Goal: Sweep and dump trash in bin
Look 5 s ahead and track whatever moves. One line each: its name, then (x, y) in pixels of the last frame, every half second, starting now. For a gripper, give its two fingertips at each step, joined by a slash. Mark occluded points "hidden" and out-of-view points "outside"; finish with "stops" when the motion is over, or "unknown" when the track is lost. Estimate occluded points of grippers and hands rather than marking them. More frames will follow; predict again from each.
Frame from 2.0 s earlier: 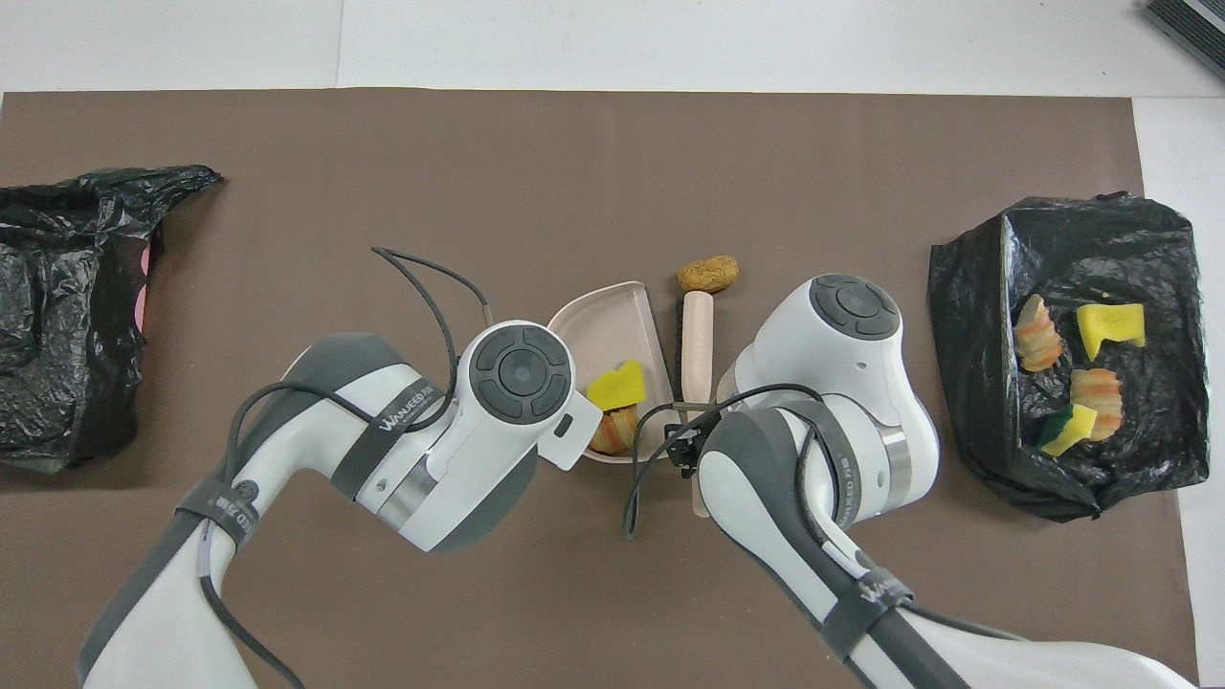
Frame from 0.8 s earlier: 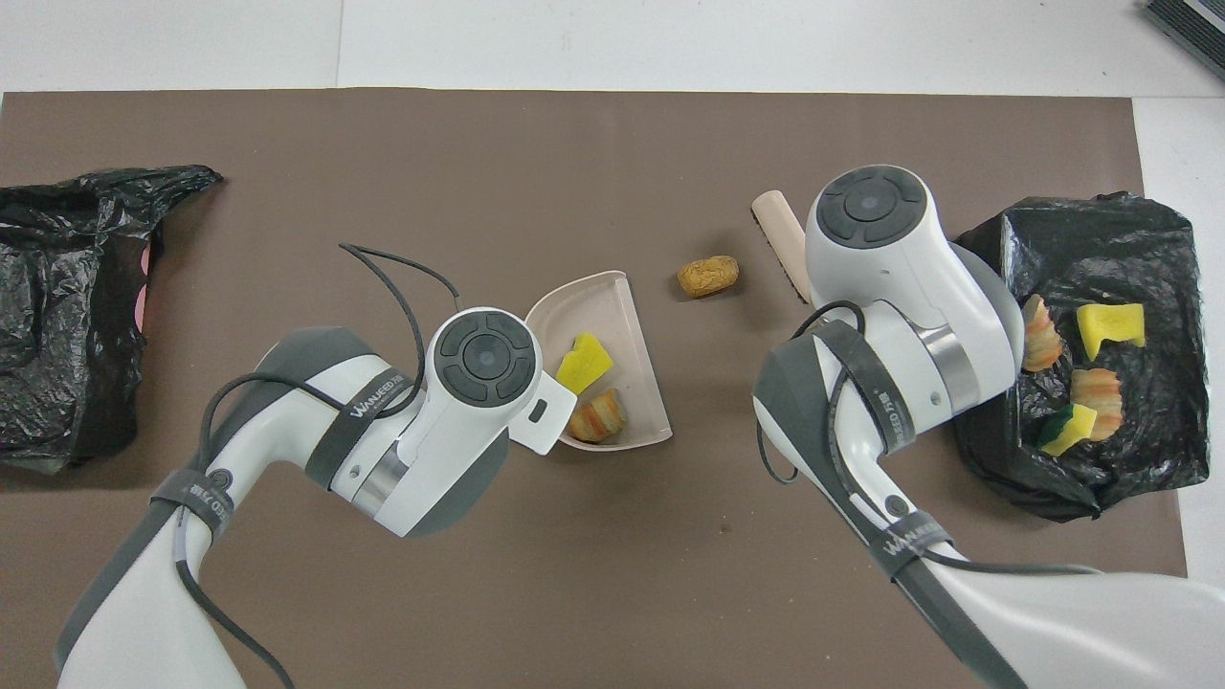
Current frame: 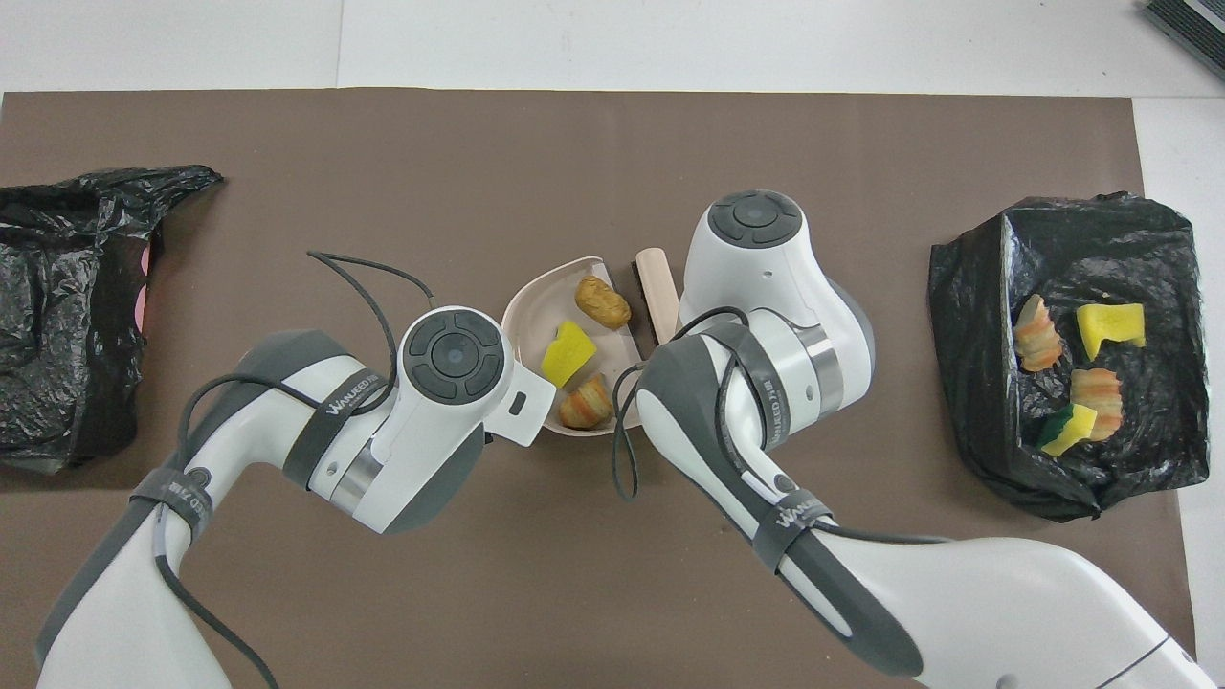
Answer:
beige dustpan: (557, 350) (548, 357) (504, 327) (336, 286) (122, 255) (17, 260) hidden hidden hidden hidden hidden
beige hand brush: (683, 360) (662, 360) (723, 360) (651, 461) (628, 547) (637, 561) (647, 559) stops
brown nugget: (601, 300) (583, 315) (542, 283) (373, 240) (153, 207) hidden hidden hidden (29, 270) stops
yellow sponge piece: (567, 352) (558, 365) (507, 333) (342, 298) (128, 272) hidden hidden hidden hidden hidden hidden
striped toy croissant: (586, 400) (579, 411) (527, 385) (367, 352) (162, 324) hidden hidden hidden (27, 373) stops
robot's left gripper: (467, 402)/(459, 379) (463, 400)/(457, 376) (400, 360)/(396, 335) (205, 330)/(198, 303) outside outside outside outside outside outside outside
robot's right gripper: (708, 413)/(688, 418) (677, 426)/(656, 429) (742, 442)/(717, 443) (667, 557)/(643, 559) (643, 615)/(620, 614) (646, 629)/(624, 628) (657, 612)/(592, 611) (717, 470)/(638, 461) (814, 382)/(729, 366) (931, 349)/(835, 332) (1003, 321)/(901, 296)

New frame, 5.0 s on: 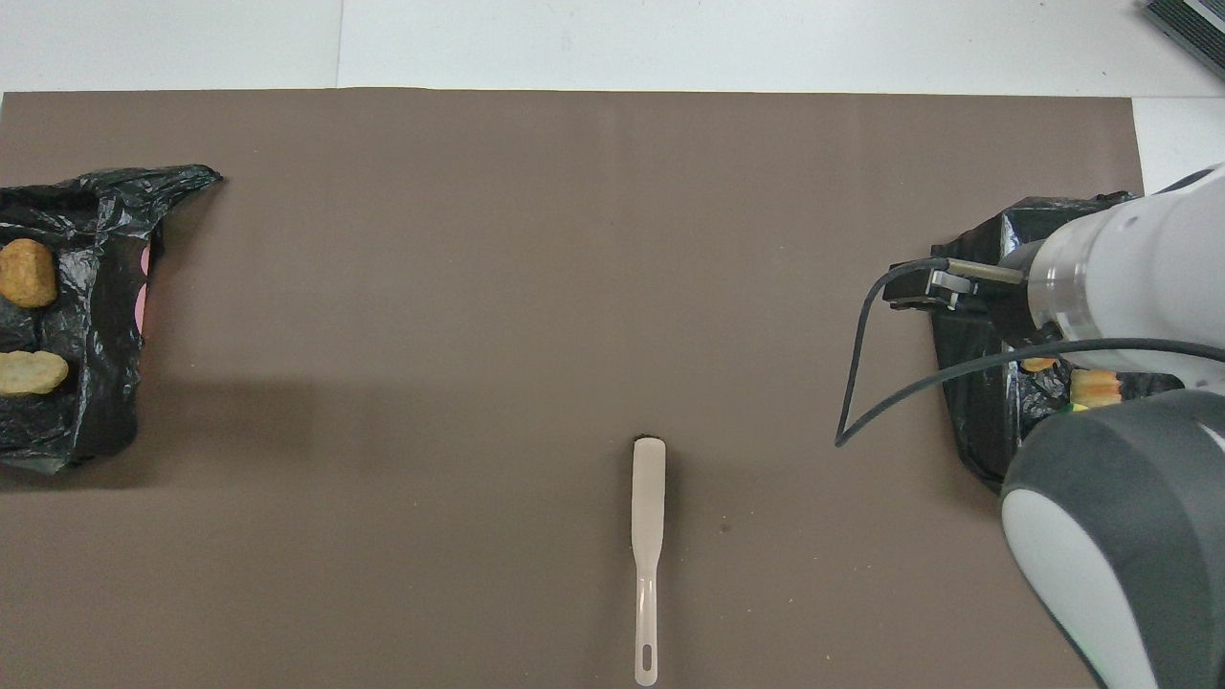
beige dustpan: hidden (107, 260) (268, 241) (471, 256) (575, 247) (611, 240) (625, 250) stops
robot's left gripper: outside outside (138, 311)/(121, 285) (408, 342)/(384, 328) (541, 334)/(515, 326) (612, 328)/(587, 324) (637, 330)/(613, 328) (647, 323)/(589, 317) (546, 284)/(466, 278) (393, 306)/(299, 295) (213, 332)/(103, 317)
robot's right gripper: (1004, 321)/(903, 295) (1111, 317)/(1000, 296) outside/(1174, 317) outside/(1144, 354) outside/(1141, 356) outside/(1139, 356) outside/(1138, 356) outside/(1136, 357) outside/(1128, 358) stops

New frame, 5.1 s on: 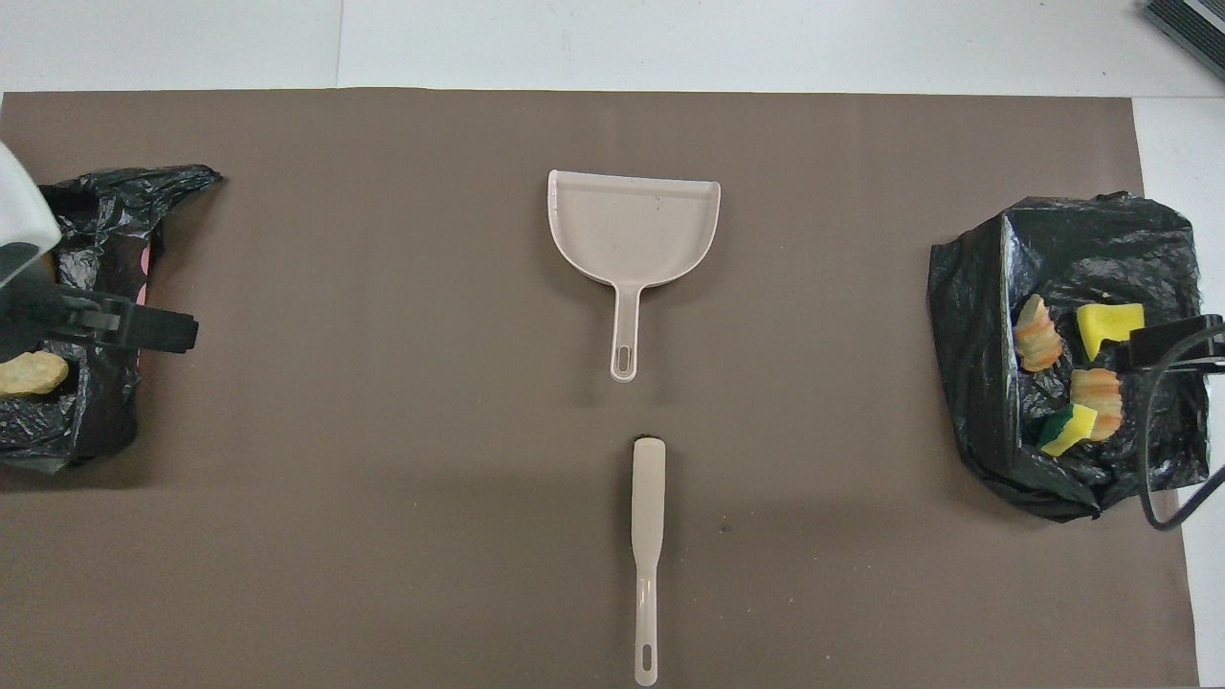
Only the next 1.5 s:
robot's left gripper: (176, 332)/(64, 315) (108, 323)/outside (98, 334)/outside (88, 341)/outside

